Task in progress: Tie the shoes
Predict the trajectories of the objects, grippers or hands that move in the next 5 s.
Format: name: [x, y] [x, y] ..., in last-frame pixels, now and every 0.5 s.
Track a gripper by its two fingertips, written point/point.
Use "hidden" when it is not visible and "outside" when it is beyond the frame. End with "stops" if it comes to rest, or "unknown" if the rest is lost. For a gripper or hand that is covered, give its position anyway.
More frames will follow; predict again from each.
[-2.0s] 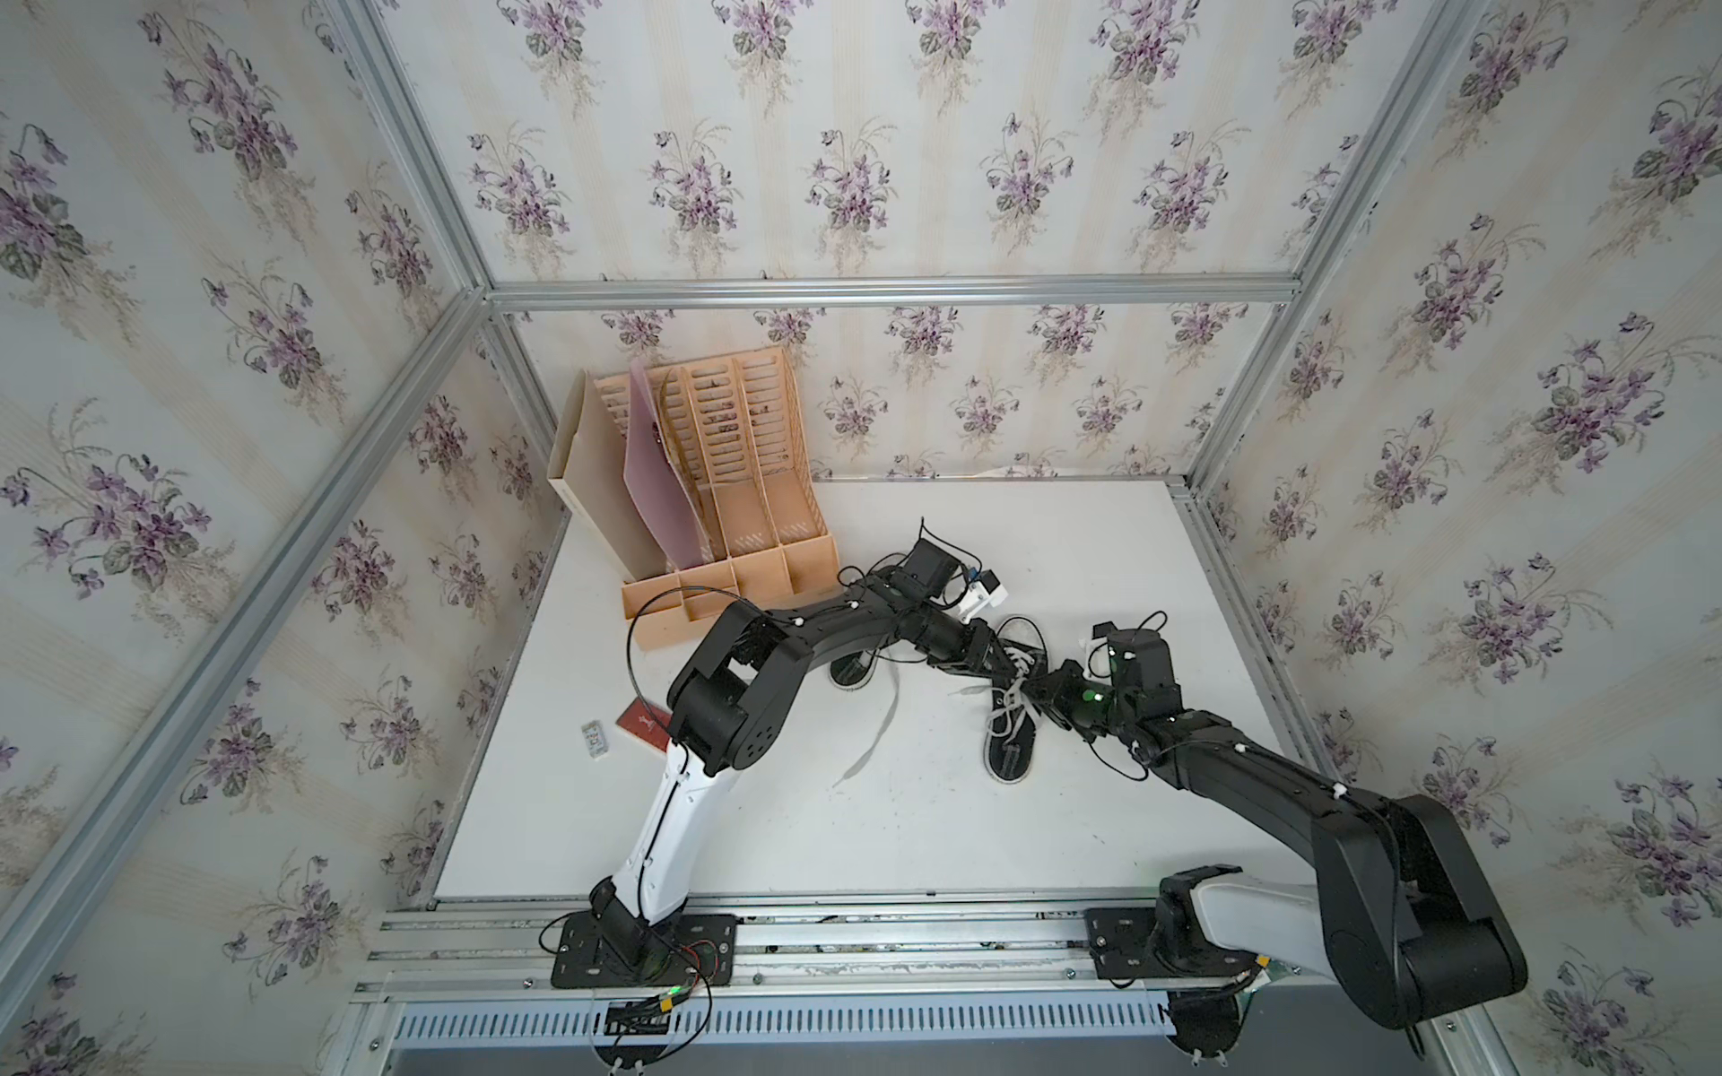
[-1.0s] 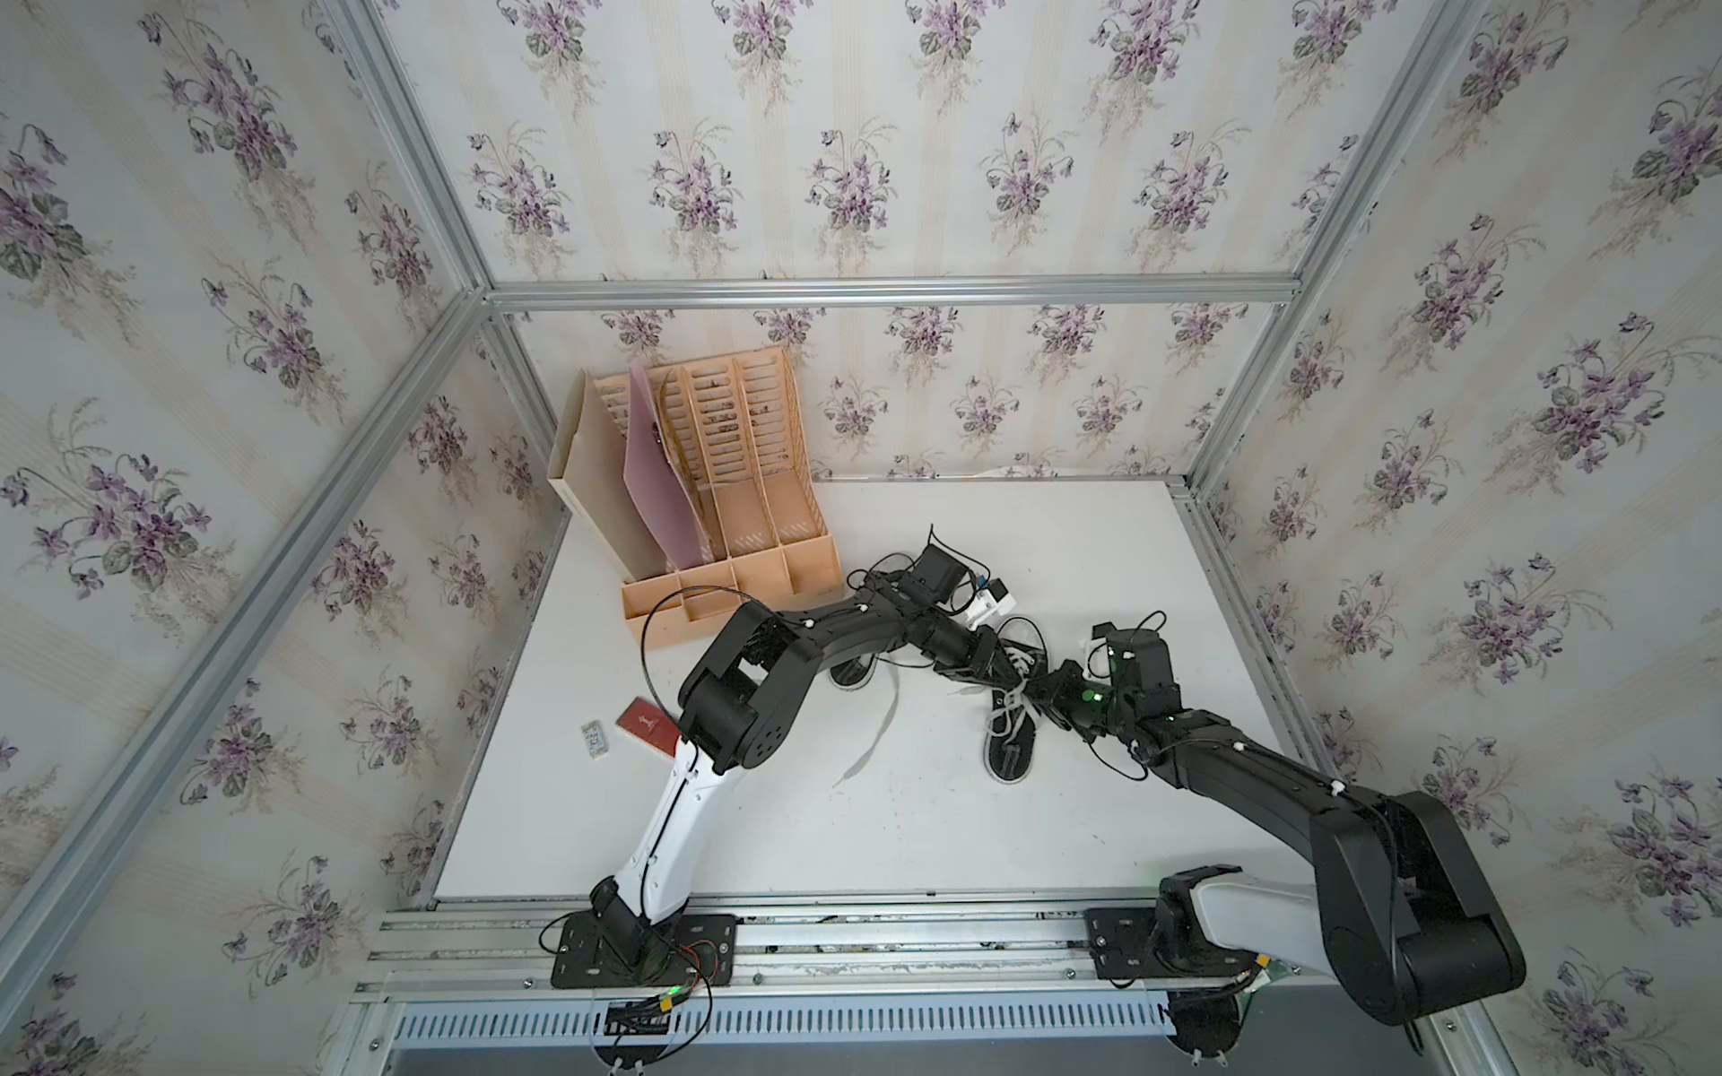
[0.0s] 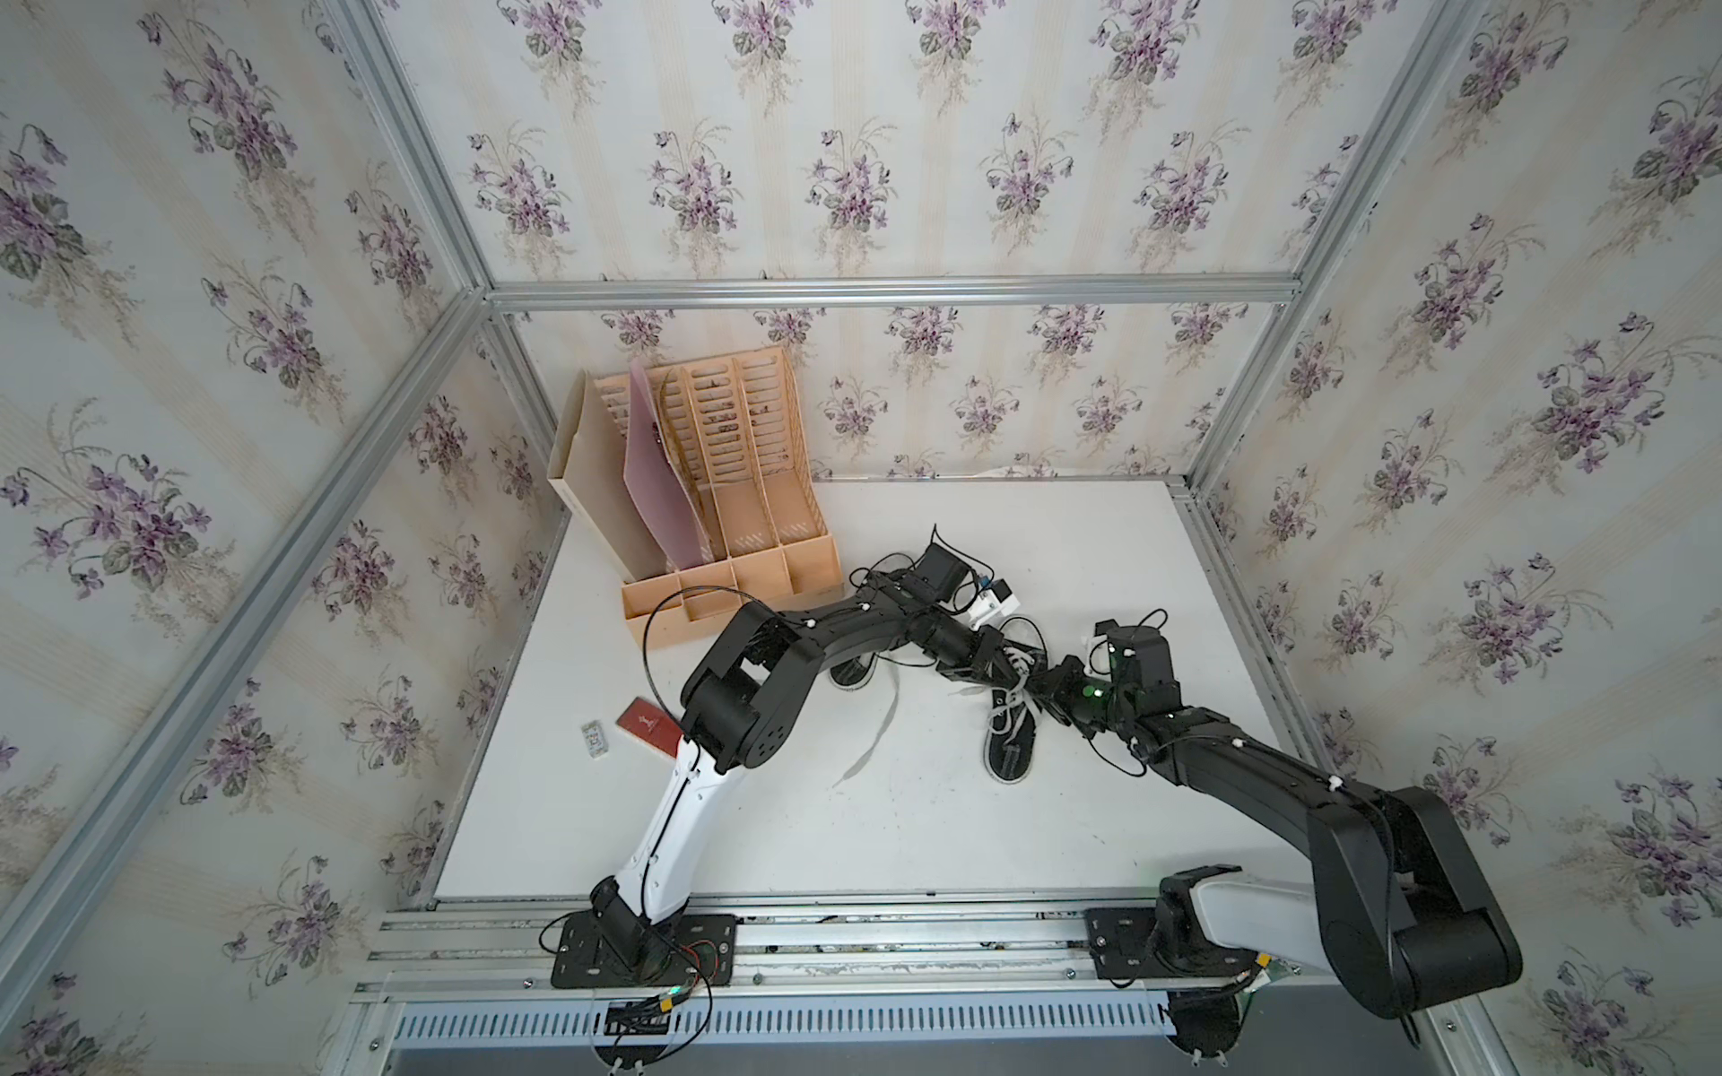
robot's left gripper: [1020, 685]/[1020, 685] [1017, 683]/[1017, 683] [1017, 681]/[1018, 681] [1019, 678]/[1019, 678] [1025, 676]/[1026, 676] [1030, 673]/[1030, 673] [1022, 670]/[1022, 670] [999, 664]/[1000, 664] [987, 661]/[1005, 659] [1004, 670]/[1023, 669] [1006, 682]/[1019, 681]
robot's right gripper: [1023, 682]/[1024, 683] [1027, 678]/[1038, 688] [1017, 681]/[1037, 696] [1011, 691]/[1035, 706] [984, 693]/[1014, 708] [987, 695]/[1009, 705] [1015, 695]/[1016, 696] [1060, 687]/[1061, 688] stops

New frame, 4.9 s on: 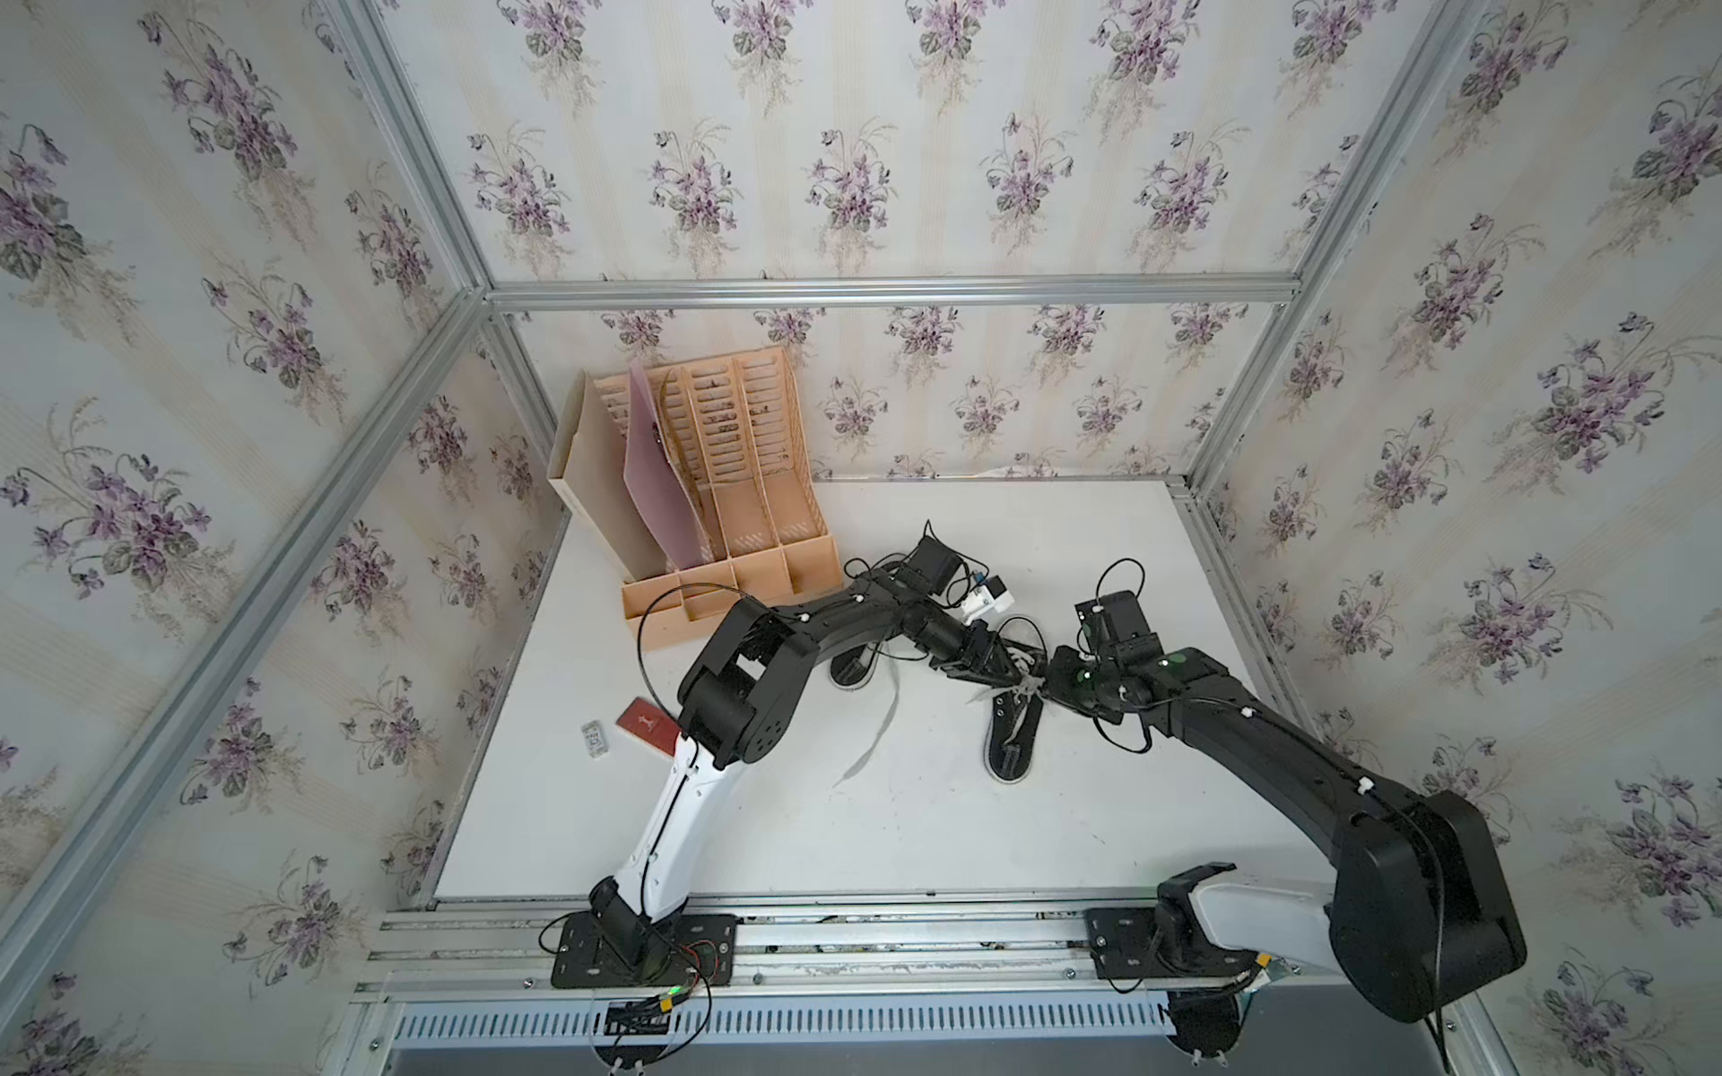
robot's right gripper: [1053, 685]/[1054, 686] [1053, 684]/[1055, 685] [1077, 691]/[1079, 692] [1060, 674]/[1066, 677] [1070, 663]/[1095, 672] [1084, 652]/[1107, 664] [1051, 700]/[1059, 704] [1030, 696]/[1043, 701] [1024, 703]/[1035, 707] [1015, 709]/[1028, 712] [1008, 698]/[1019, 700]

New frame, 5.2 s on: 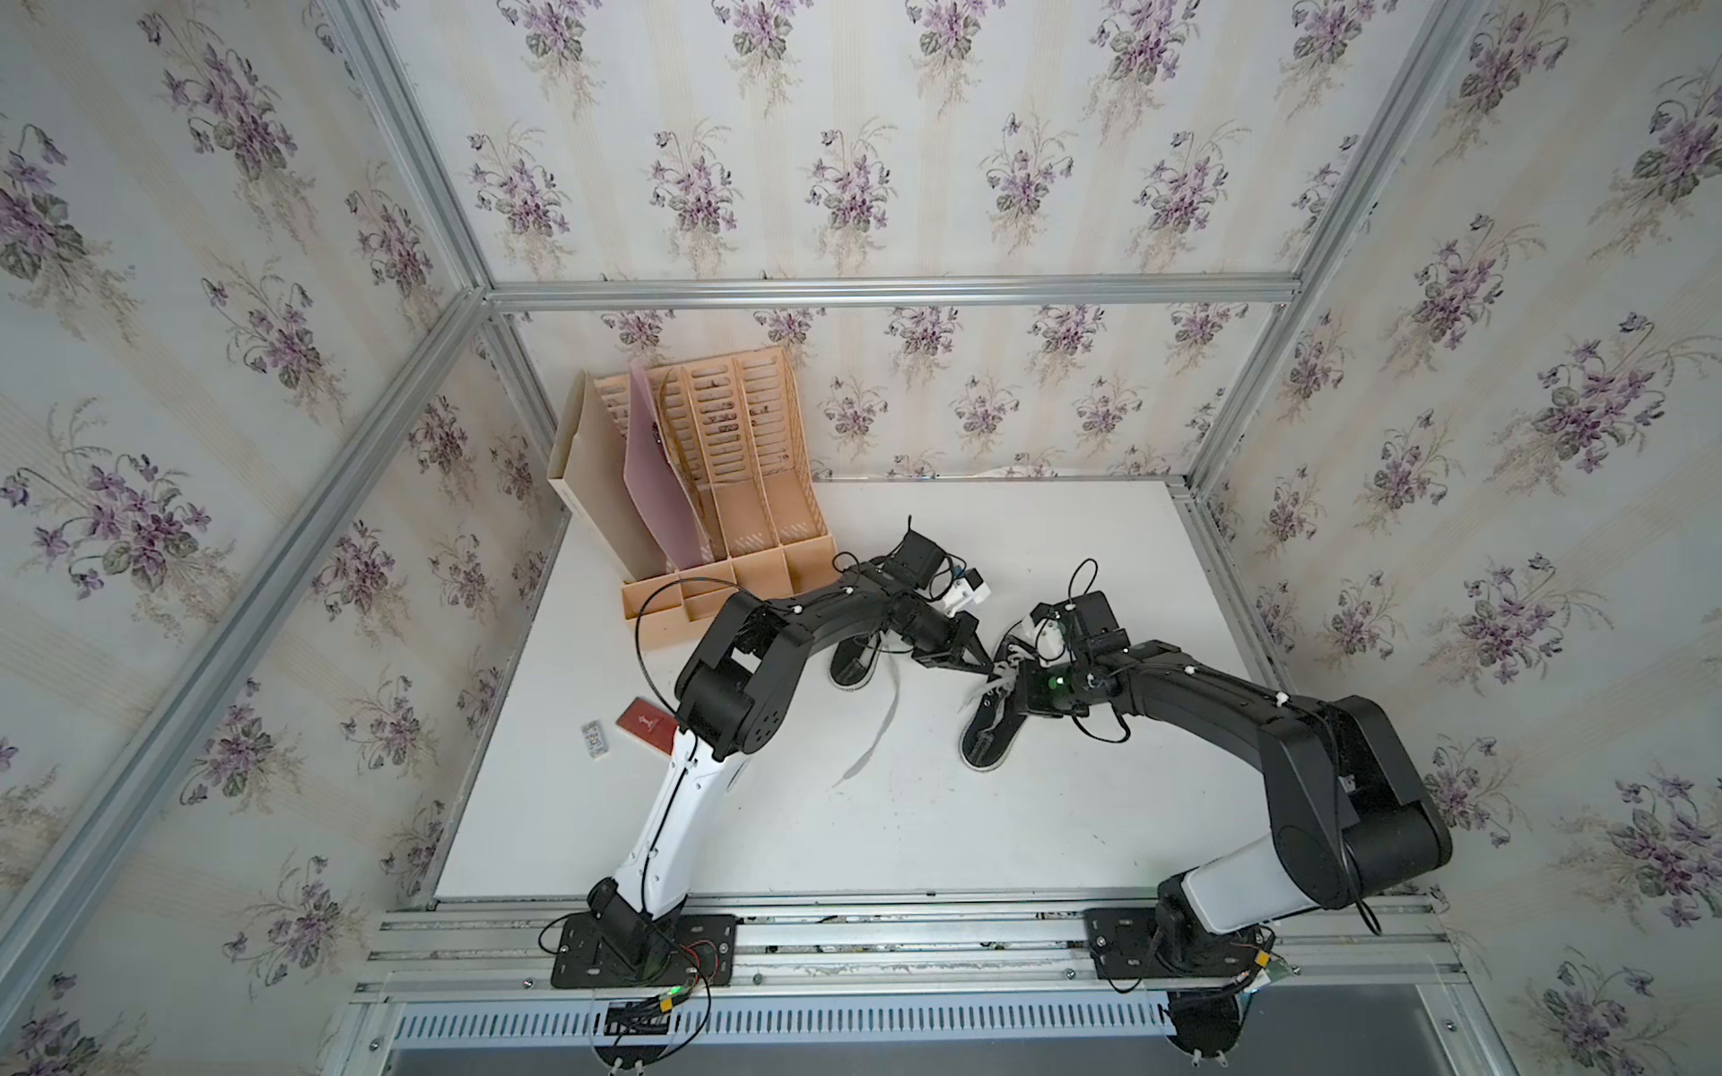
robot's right gripper: [1010, 698]/[1011, 698] [1034, 718]/[1036, 719] [1025, 702]/[1039, 705] [1015, 693]/[1030, 694] [1006, 694]/[1021, 693] [1006, 691]/[1009, 690] [1021, 701]/[1023, 701] [1039, 722]/[1041, 723] [1029, 708]/[1054, 715] [1081, 688]/[1097, 719] [1079, 688]/[1094, 720]

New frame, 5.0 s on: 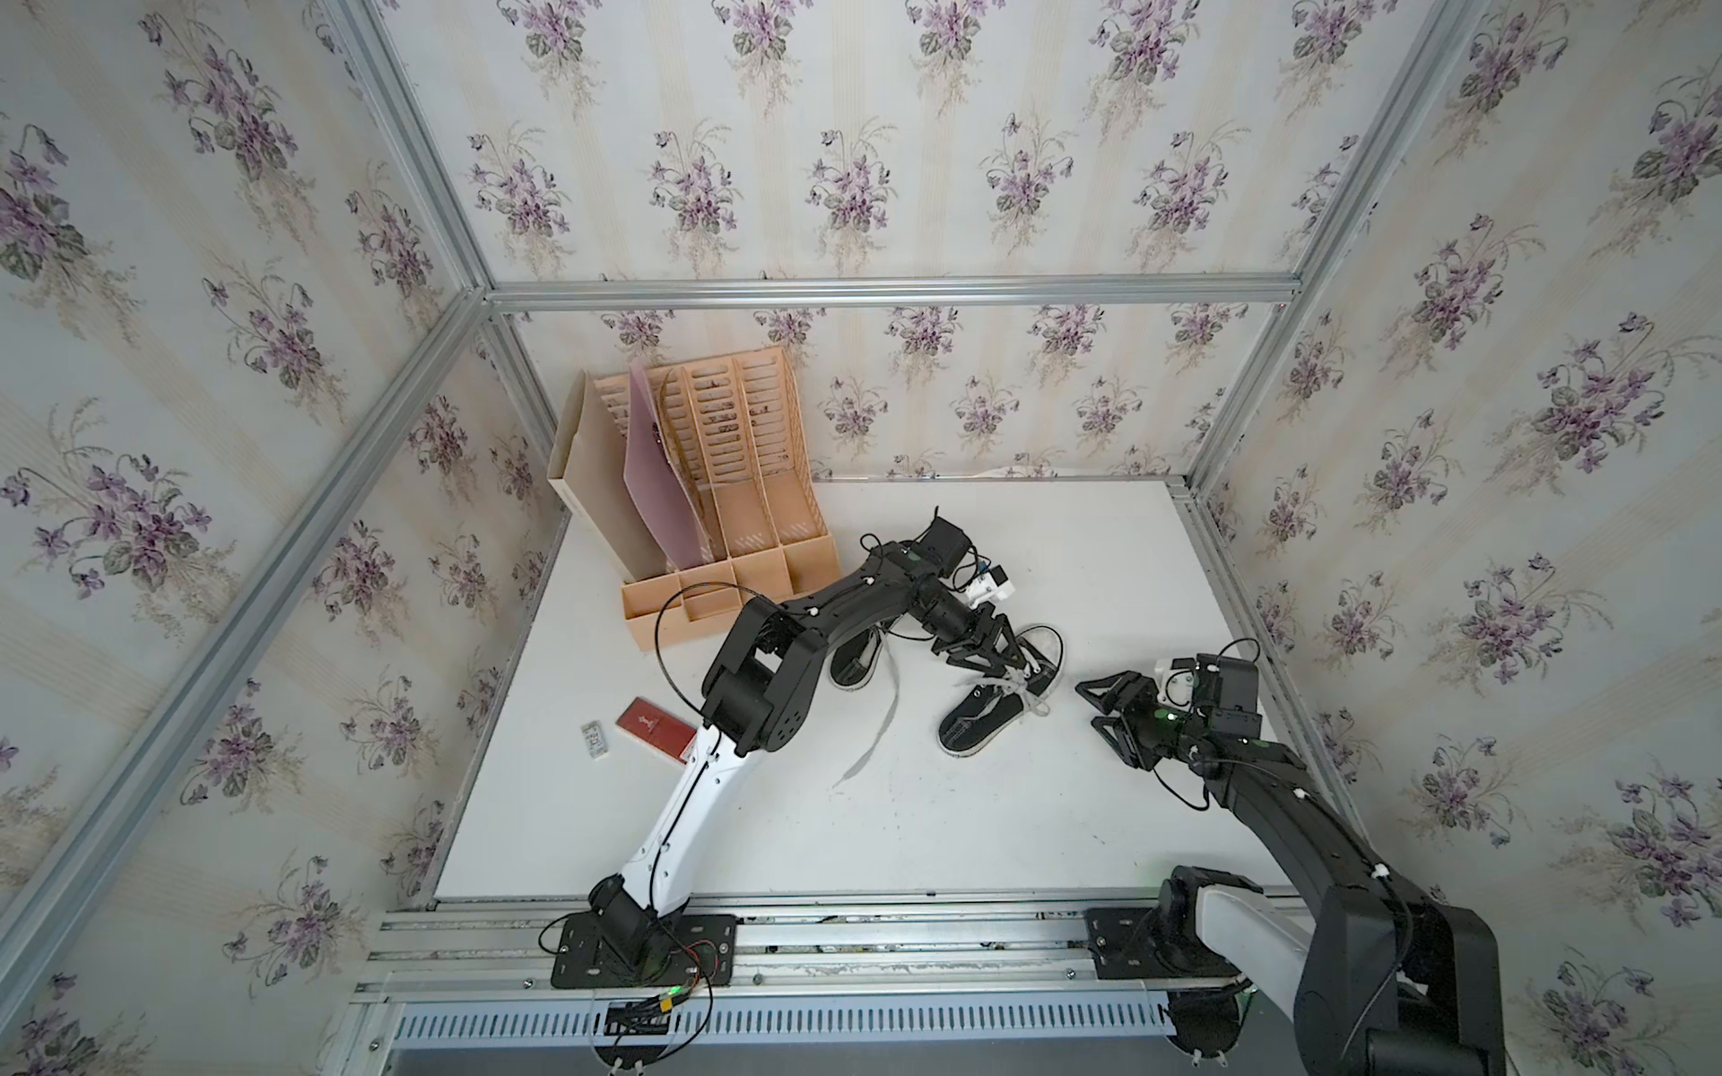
robot's left gripper: [1003, 670]/[1025, 665] [1012, 670]/[1024, 667] [1011, 667]/[1012, 667] [1000, 667]/[1000, 667] [1001, 663]/[1002, 663] [1002, 661]/[1003, 661] [1001, 659]/[1002, 659] [988, 654]/[989, 654] stops
robot's right gripper: [1079, 688]/[1094, 720] [1068, 698]/[1082, 732] [1047, 692]/[1060, 729] [1040, 683]/[1051, 720] [1041, 655]/[1052, 690] [1036, 663]/[1046, 689] [1042, 672]/[1044, 676] [1055, 669]/[1056, 671] [1074, 677]/[1076, 679] [1087, 673]/[1089, 674] [1064, 630]/[1065, 631]

